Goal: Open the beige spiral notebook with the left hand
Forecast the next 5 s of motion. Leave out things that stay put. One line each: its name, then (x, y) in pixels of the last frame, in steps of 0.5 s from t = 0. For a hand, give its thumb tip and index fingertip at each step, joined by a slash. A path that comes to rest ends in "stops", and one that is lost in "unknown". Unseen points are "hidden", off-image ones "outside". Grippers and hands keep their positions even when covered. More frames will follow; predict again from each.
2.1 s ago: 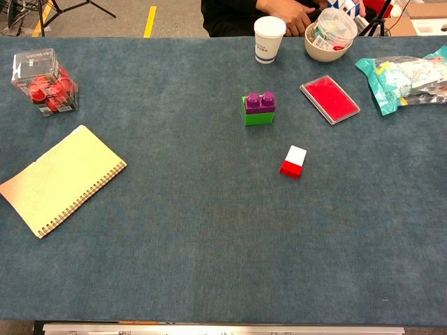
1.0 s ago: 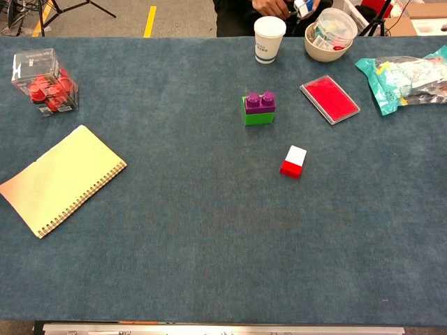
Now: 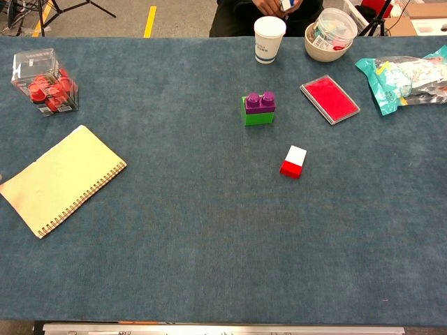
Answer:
beige spiral notebook: (61, 179) (64, 181) (75, 183) (88, 183) (89, 185) (89, 185) (89, 185) (89, 185) (83, 185) (76, 187) (76, 187)
left robot hand: (0, 194)/(1, 178) (5, 190)/(11, 181) (22, 196)/(32, 189) (38, 198)/(53, 182) (44, 176)/(58, 140) (108, 186)/(123, 160) (141, 193)/(152, 172) (139, 188)/(145, 170) (125, 181)/(129, 162) (98, 174)/(108, 152) (44, 174)/(85, 137)
human hand on the left: (281, 3)/(280, 13) (283, 3)/(284, 12) (288, 5)/(289, 15) (289, 5)/(291, 15) (293, 5)/(293, 13) stops
human hand on the right: (294, 2)/(288, 12) (298, 3)/(293, 12) (302, 3)/(298, 11) (305, 3)/(302, 10) (309, 2)/(306, 9) stops

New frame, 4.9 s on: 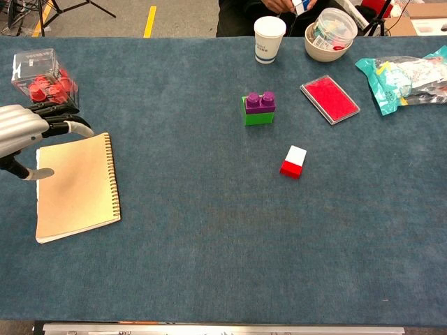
beige spiral notebook: (76, 187) (76, 187) (76, 187) (76, 187) (78, 186) (87, 184) (110, 174) (116, 165) stops
left robot hand: (54, 172)/(93, 135) (24, 187)/(66, 149) (23, 200)/(64, 164) (29, 204)/(68, 169) (39, 204)/(76, 168) (51, 203)/(87, 165) (78, 194)/(108, 151) (97, 167)/(126, 130) (109, 157)/(126, 147) (114, 146)/(129, 147) (111, 140)/(126, 147)

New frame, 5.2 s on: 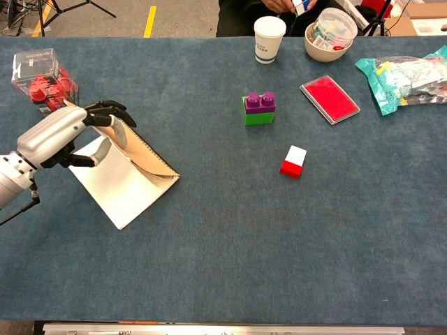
beige spiral notebook: (117, 166) (84, 166) (63, 177) (72, 190) (74, 199) (72, 204) (71, 206) stops
left robot hand: (109, 138)/(124, 147) (50, 145)/(68, 156) (70, 153)/(79, 158) (108, 183)/(121, 188) (132, 209)/(167, 197) (141, 222)/(185, 193) (159, 223)/(198, 186) (145, 202)/(182, 159) (114, 193)/(150, 149) (85, 208)/(122, 170) (88, 218)/(124, 179)

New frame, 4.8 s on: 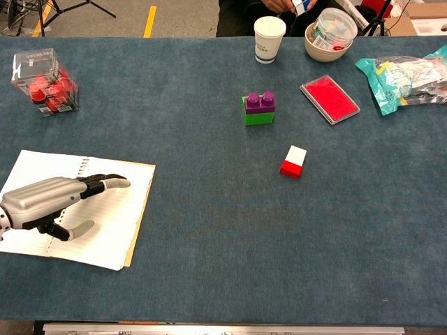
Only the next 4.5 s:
left robot hand: (94, 222)/(131, 184) (75, 216)/(110, 175) (51, 226)/(88, 181) (79, 237)/(116, 192) (101, 244)/(136, 199) (109, 233)/(147, 185) (88, 227)/(128, 178) (50, 258)/(92, 213) (60, 275)/(103, 231) (46, 211)/(83, 163)

